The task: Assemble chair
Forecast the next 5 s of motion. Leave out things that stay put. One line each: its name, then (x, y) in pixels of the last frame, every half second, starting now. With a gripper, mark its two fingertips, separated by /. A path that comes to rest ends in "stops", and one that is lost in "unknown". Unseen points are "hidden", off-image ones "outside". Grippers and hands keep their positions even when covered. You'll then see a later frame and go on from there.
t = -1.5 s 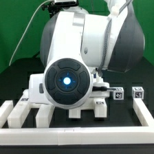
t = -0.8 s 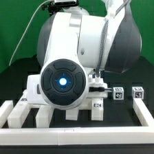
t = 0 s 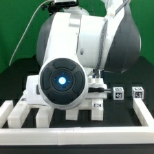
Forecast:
white chair backrest: (36, 102) (36, 102) (36, 102) (36, 102) (36, 102) (36, 102) (36, 102) (36, 102) (35, 102) (31, 103) (32, 99)
gripper: (56, 95)/(79, 95) (56, 95)/(79, 95) (47, 95)/(74, 94) (24, 85)/(51, 83) (25, 91)/(51, 90) (23, 96)/(49, 95) (26, 104)/(51, 103) (29, 108)/(54, 107) (31, 110)/(51, 109) (36, 110)/(46, 109) (36, 110)/(46, 109)

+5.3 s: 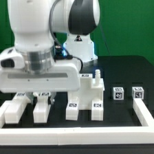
white chair backrest: (32, 96) (35, 66) (70, 51) (69, 53) (81, 58) (83, 60) (85, 60) (86, 61) (84, 61) (88, 60) (88, 61)
gripper: (37, 102)/(48, 102) (39, 70)/(50, 70) (73, 53)/(84, 53) (77, 55)/(88, 54) (89, 60)/(99, 59) (91, 62)/(101, 62) (92, 62)/(103, 62) (94, 62)/(104, 62) (91, 63)/(102, 63) (94, 62)/(104, 63) (95, 63)/(105, 63)

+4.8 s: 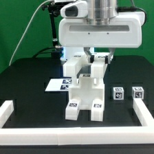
white chair seat with pegs: (86, 96) (86, 96) (85, 95) (84, 95) (82, 95) stops
white chair backrest: (88, 61) (87, 61) (86, 64) (85, 70) (83, 74) (82, 76) (82, 77) stops
gripper: (94, 63)/(105, 63) (94, 64)/(105, 64) (93, 66)/(104, 66) (92, 73)/(102, 73) (89, 78)/(99, 79) (89, 78)/(99, 78) (81, 79)/(106, 79) (83, 70)/(108, 70) (87, 60)/(113, 60) (112, 60)/(136, 60) (115, 62)/(138, 61)

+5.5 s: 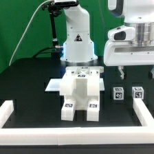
white cube nut with markers: (138, 93) (138, 93) (138, 93) (140, 93) (141, 93) (137, 77) (129, 57) (117, 51) (107, 56) (98, 60) (94, 64)
gripper: (127, 79)/(149, 78) (128, 81)/(150, 80) (130, 89)/(151, 89) (133, 91)/(149, 91) (136, 91)/(145, 91) (134, 79)/(143, 79) (125, 55)/(134, 54) (114, 50)/(124, 49) (101, 54)/(111, 53) (91, 60)/(101, 58) (87, 64)/(96, 63)

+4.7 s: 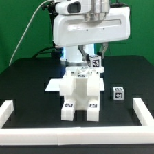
white chair backrest: (82, 77) (82, 77) (82, 77) (82, 77) (82, 77) (82, 77) (82, 77) (82, 77) (83, 77) (85, 77) (88, 77)
white cube nut with markers: (94, 62) (94, 65) (95, 67) (95, 68) (94, 68) (94, 68) (95, 68) (95, 68) (96, 68) (95, 68) (94, 69)
gripper: (88, 61)/(97, 59) (88, 64)/(97, 63) (89, 66)/(99, 64) (89, 67)/(98, 65) (85, 67)/(102, 65) (83, 68)/(104, 65) (83, 69)/(105, 65) (89, 68)/(99, 66) (89, 68)/(99, 67) (89, 67)/(100, 67) (90, 67)/(100, 68)

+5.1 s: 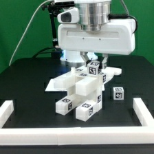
white chair backrest: (89, 77) (90, 78) (90, 78) (90, 78) (90, 78) (91, 78) (91, 78) stops
gripper: (91, 67)/(101, 68) (89, 67)/(104, 69) (83, 68)/(107, 67) (83, 70)/(106, 67) (87, 70)/(101, 68) (90, 69)/(100, 69) (86, 70)/(95, 71) (82, 70)/(99, 73) (79, 70)/(103, 69) (79, 72)/(100, 68) (85, 71)/(95, 69)

